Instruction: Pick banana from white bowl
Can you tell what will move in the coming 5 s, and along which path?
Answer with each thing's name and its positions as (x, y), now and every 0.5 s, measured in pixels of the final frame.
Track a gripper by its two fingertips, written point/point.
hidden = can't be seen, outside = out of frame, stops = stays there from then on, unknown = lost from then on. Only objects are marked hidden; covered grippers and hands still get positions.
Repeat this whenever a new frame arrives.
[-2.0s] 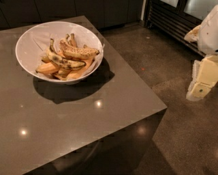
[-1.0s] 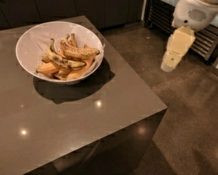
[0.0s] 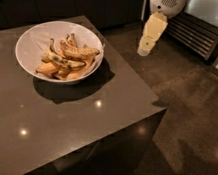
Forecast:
robot gripper with yellow fingers: (142, 54)/(154, 12) (126, 50)/(137, 9) (116, 47)/(127, 7) (105, 45)/(119, 6) (91, 43)/(105, 7) (81, 46)/(101, 14) (81, 46)/(105, 15) (80, 48)/(105, 18) (79, 50)/(105, 21) (80, 49)/(102, 22) (81, 49)/(100, 24)

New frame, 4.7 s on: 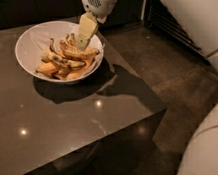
robot gripper with yellow fingers: (80, 49)/(102, 22) (81, 50)/(99, 25) (81, 50)/(97, 29) (81, 52)/(95, 32) (79, 54)/(92, 36) (78, 57)/(89, 39) (76, 59)/(87, 42) (76, 60)/(85, 46) (77, 58)/(84, 48) (78, 58)/(84, 47) (79, 57)/(84, 47)

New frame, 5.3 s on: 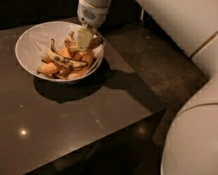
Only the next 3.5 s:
brown-speckled banana: (83, 43) (82, 39) (79, 35) (77, 33) (75, 30) (76, 32) (78, 36) (80, 40)
robot gripper with yellow fingers: (82, 51)/(87, 41) (82, 46)/(87, 37) (79, 42)/(84, 33) (78, 40)/(83, 31) (77, 38)/(82, 29) (78, 40)/(83, 31) (79, 46)/(83, 35) (80, 51)/(84, 38)

